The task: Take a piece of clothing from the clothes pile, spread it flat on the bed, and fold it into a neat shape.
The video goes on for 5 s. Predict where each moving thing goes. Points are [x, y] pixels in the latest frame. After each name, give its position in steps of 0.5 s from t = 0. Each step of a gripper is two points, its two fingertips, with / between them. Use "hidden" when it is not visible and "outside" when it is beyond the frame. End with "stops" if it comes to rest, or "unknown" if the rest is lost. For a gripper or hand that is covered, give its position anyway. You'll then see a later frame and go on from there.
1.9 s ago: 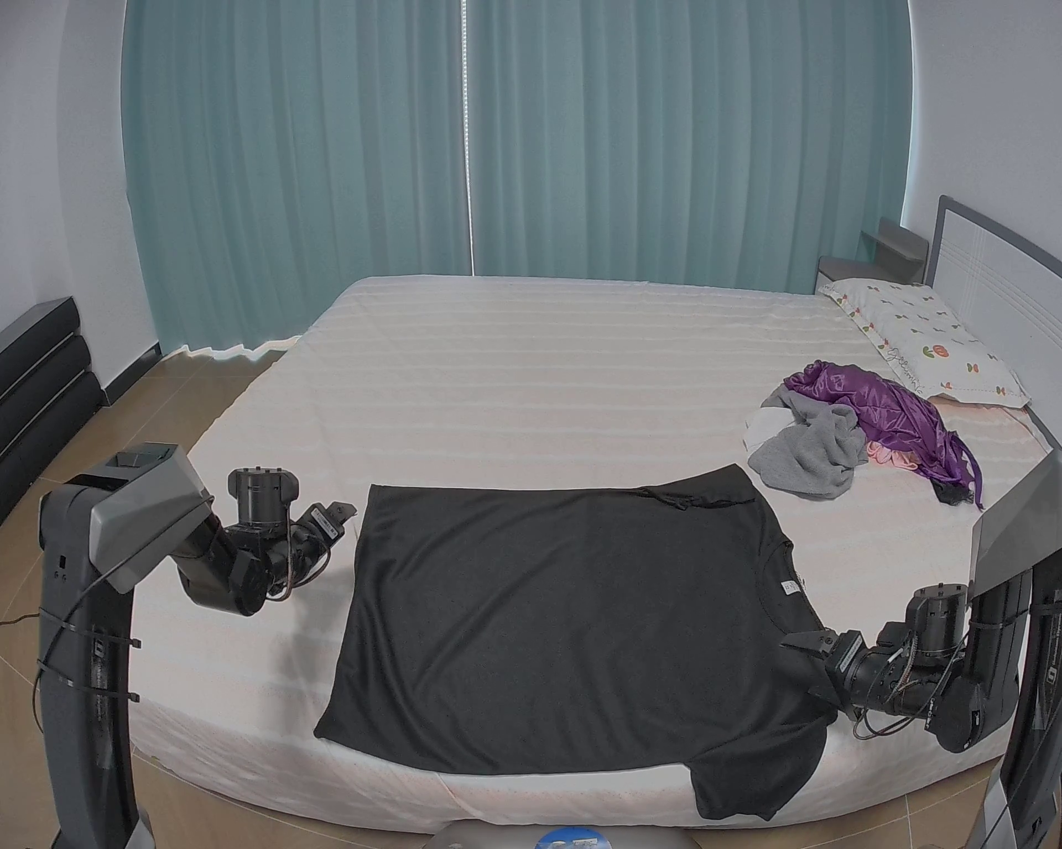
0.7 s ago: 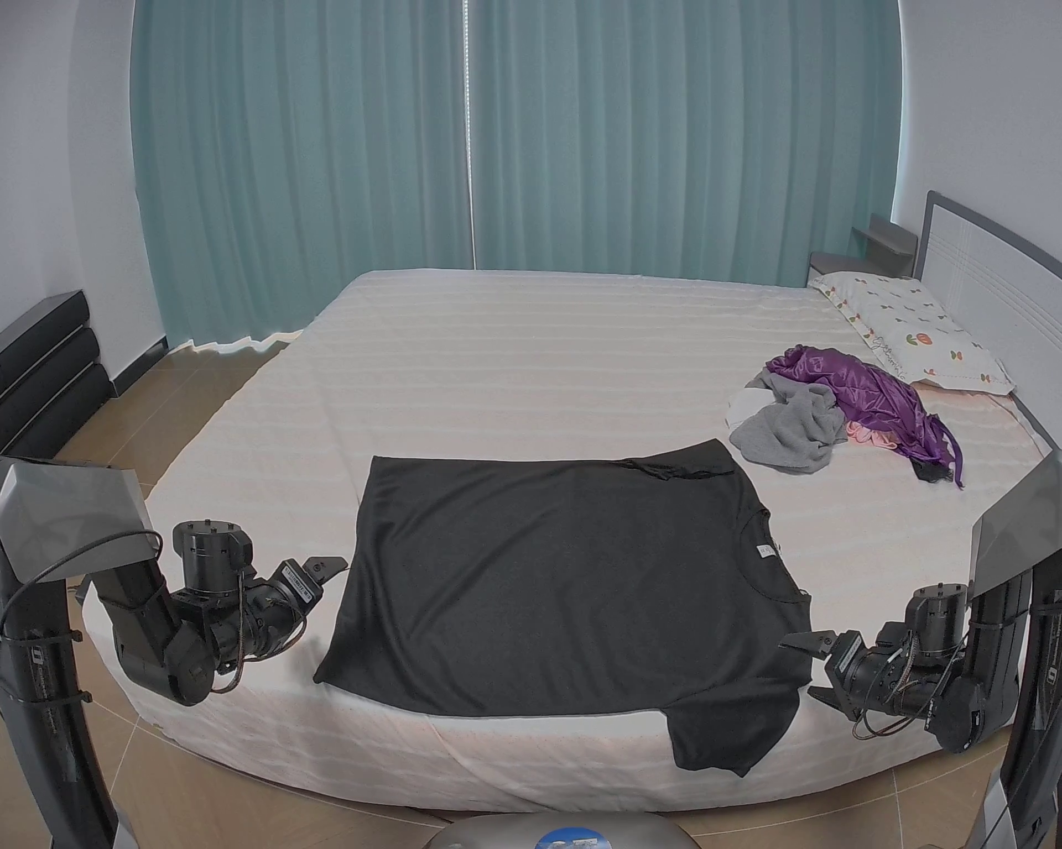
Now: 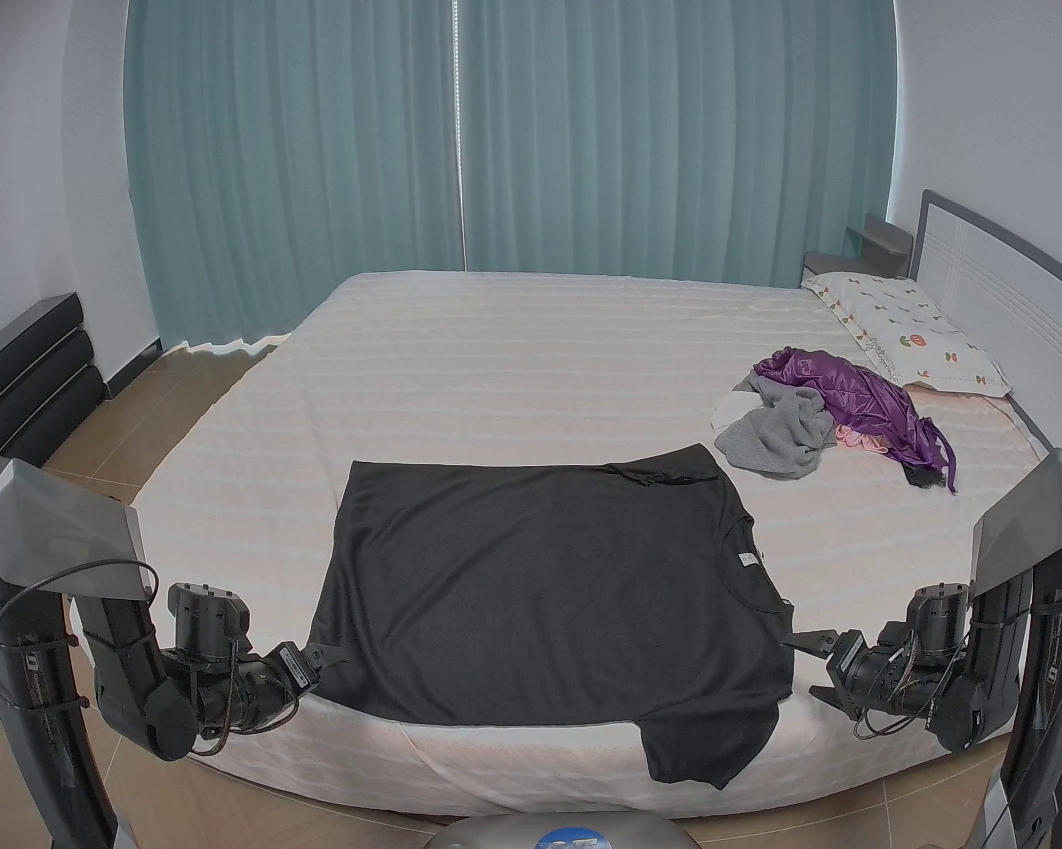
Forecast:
robot's left gripper: [290, 692]/[340, 653] [297, 707]/[358, 677] [294, 674]/[354, 643] [246, 651]/[305, 620] [265, 674]/[317, 642] [264, 679]/[311, 646] [284, 664]/[287, 662] [271, 675]/[275, 674] [262, 687]/[284, 679] [264, 687]/[322, 664] [289, 676]/[292, 675]

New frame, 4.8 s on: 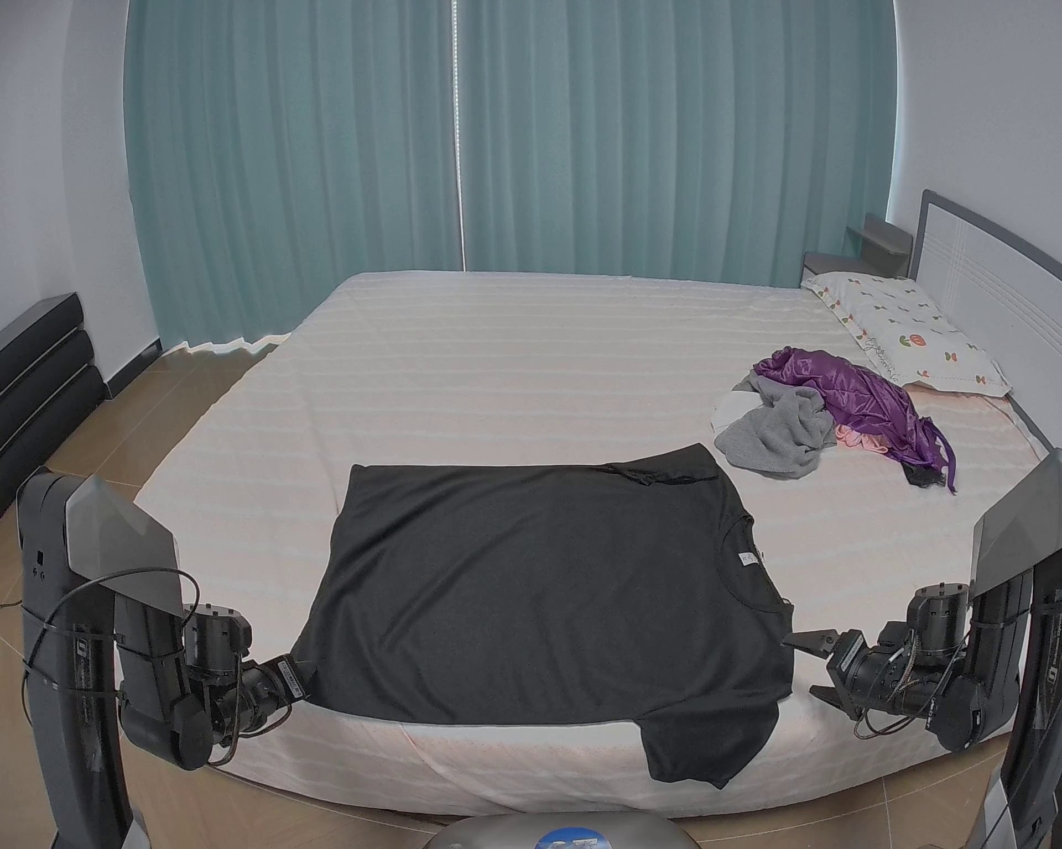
robot's left gripper: [274, 680]/[311, 664] [282, 677]/[285, 676] stops
robot's right gripper: [787, 642]/[813, 689] [783, 644]/[811, 689] [770, 648]/[810, 684] [769, 649]/[787, 665] [775, 602]/[777, 604] [763, 595]/[772, 603] [752, 631]/[795, 657] [732, 668]/[779, 685] [724, 670]/[764, 683] [765, 680]/[768, 681] [789, 695]/[792, 696]

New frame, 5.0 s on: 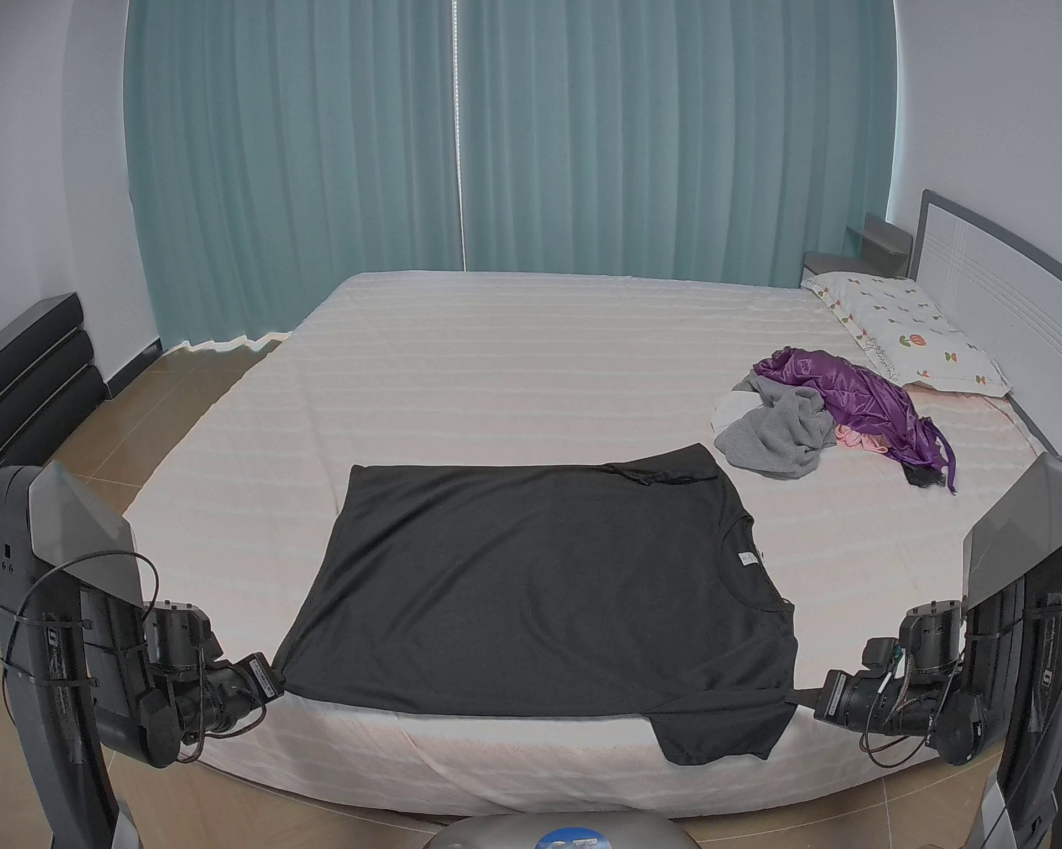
black T-shirt: [551, 595] [554, 603] [557, 612] [558, 624] [560, 638] [561, 639] [560, 622] [559, 613] stops
robot's left gripper: [276, 675]/[278, 674] [272, 687]/[275, 686] [276, 709]/[280, 709] [277, 733]/[281, 732] [271, 747]/[275, 747] [266, 745]/[270, 746] [263, 662]/[267, 661] [267, 634]/[271, 634] [266, 630]/[269, 629] [283, 620]/[286, 619] [292, 615]/[295, 614]
robot's right gripper: [789, 695]/[792, 696] [802, 721]/[804, 722] [819, 738]/[821, 739] [827, 751]/[829, 752] [835, 762]/[837, 762] [844, 762]/[846, 761] [848, 679]/[851, 679] [841, 650]/[843, 651] [846, 657]/[849, 658] [823, 630]/[825, 631] [808, 622]/[811, 623]

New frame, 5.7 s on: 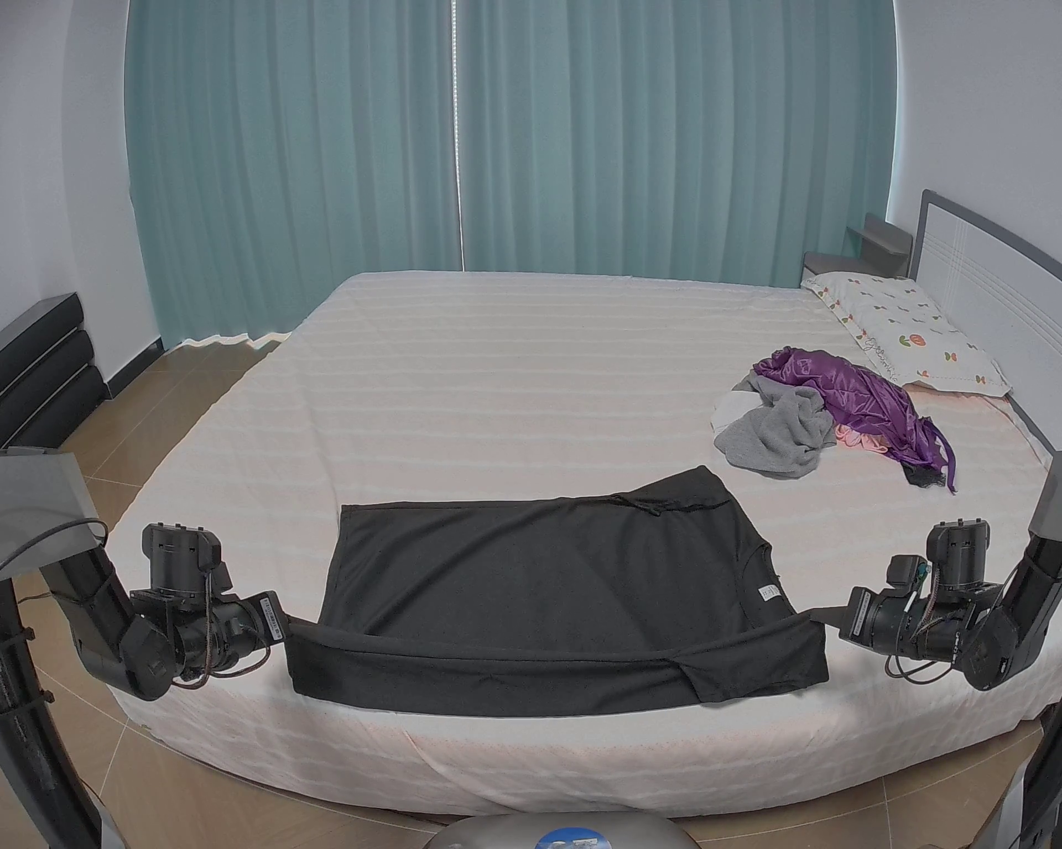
black T-shirt: [559, 607] [559, 603] [559, 601] [559, 601] [559, 600] [559, 600] [559, 610] [559, 633] [559, 645] stops
robot's left gripper: [278, 617]/[282, 615] [269, 611]/[273, 610] [274, 609]/[277, 608] [293, 599]/[296, 598] [307, 602]/[313, 599] [283, 610]/[335, 577] [269, 605]/[312, 557] [269, 611]/[311, 562] [271, 615]/[313, 567] [279, 618]/[317, 567] [280, 625]/[312, 568]
robot's right gripper: [815, 615]/[817, 616] [825, 621]/[827, 622] [822, 609]/[825, 610] [804, 600]/[807, 601] [788, 604]/[795, 609] [777, 593]/[813, 630] [804, 579]/[821, 635] [801, 606]/[819, 661] [800, 608]/[818, 663] [800, 608]/[818, 663] [759, 577]/[785, 627]

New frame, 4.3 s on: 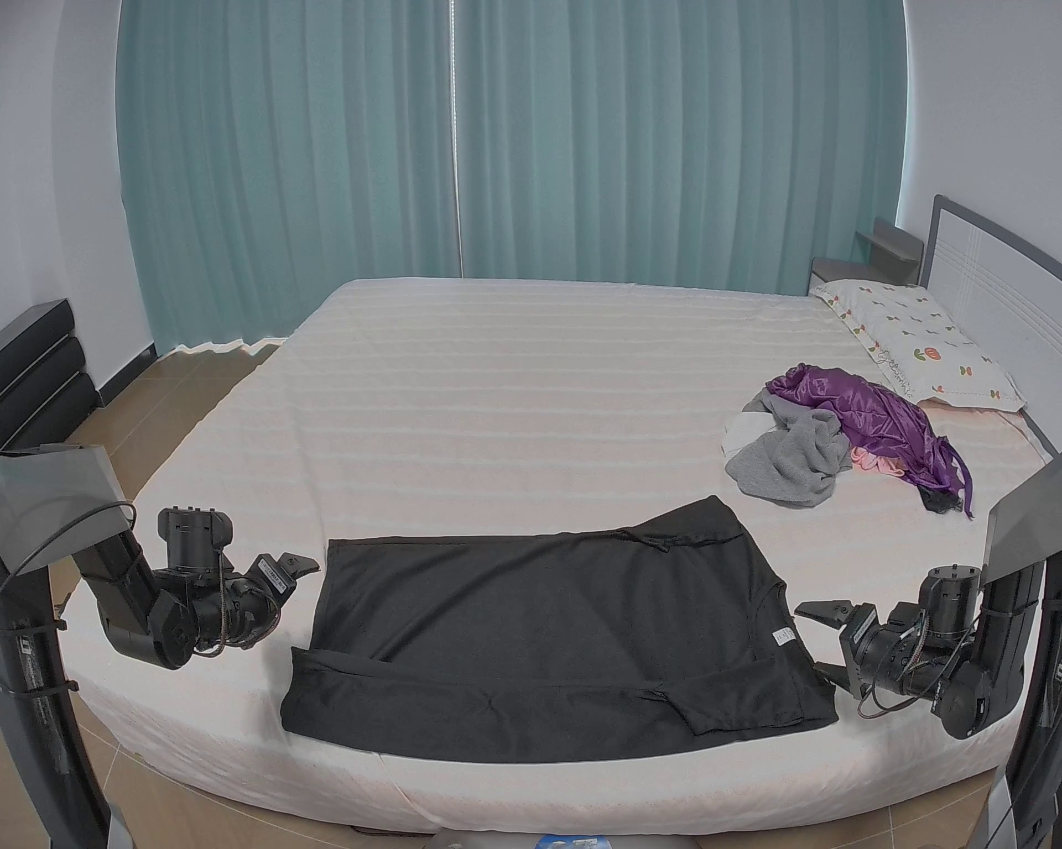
robot's right gripper: [800, 610]/[818, 665] [778, 593]/[801, 645] [724, 535]/[756, 586] [672, 515]/[712, 562] [664, 505]/[704, 549] [673, 454]/[707, 496] [672, 422]/[707, 459] [655, 476]/[694, 513] [632, 499]/[675, 535] [611, 471]/[650, 505] [630, 436]/[671, 467]

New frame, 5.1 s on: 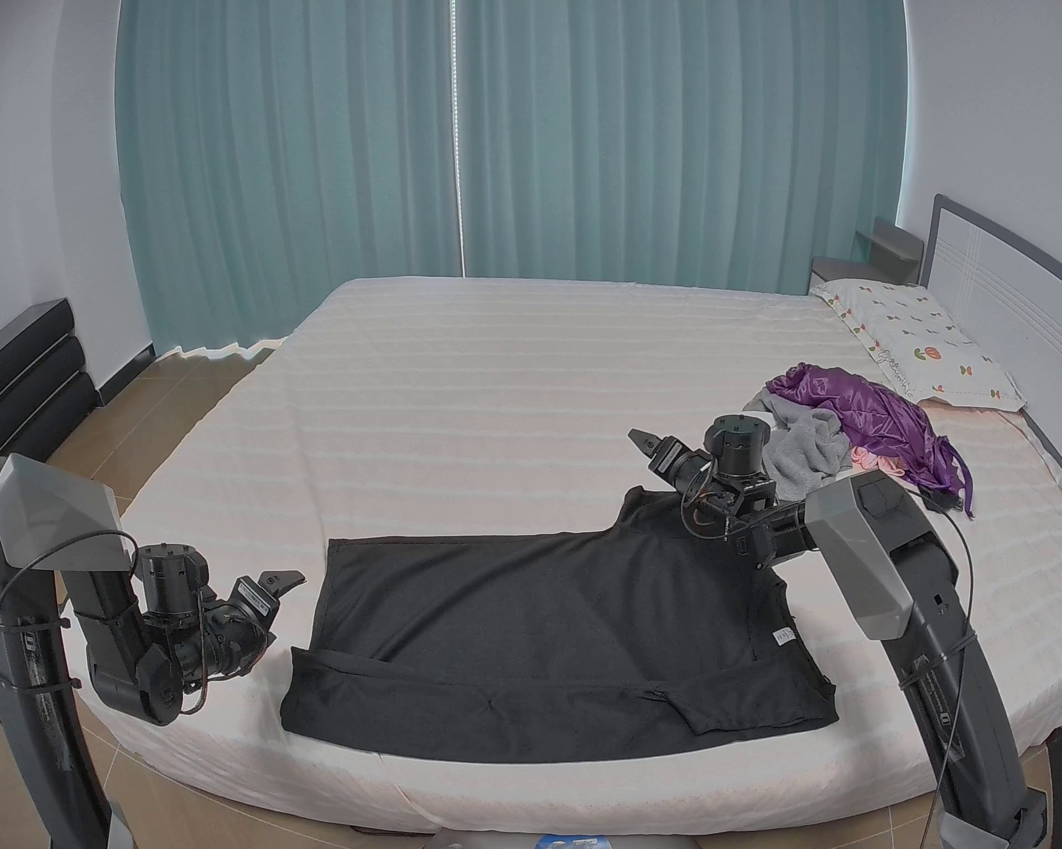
robot's left gripper: [272, 632]/[299, 576] [277, 606]/[304, 550] [315, 531]/[352, 486] [323, 539]/[366, 502] [326, 549]/[367, 515] [329, 522]/[331, 520] [321, 516]/[323, 514] stops
robot's right gripper: [639, 435]/[681, 468] [681, 486]/[722, 523] [724, 511]/[749, 560] [727, 524]/[749, 572] [726, 527]/[748, 575] [726, 527]/[748, 576] [726, 522]/[748, 570] [716, 507]/[753, 542] [709, 492]/[751, 519] [716, 505]/[732, 514] [729, 504]/[731, 506]

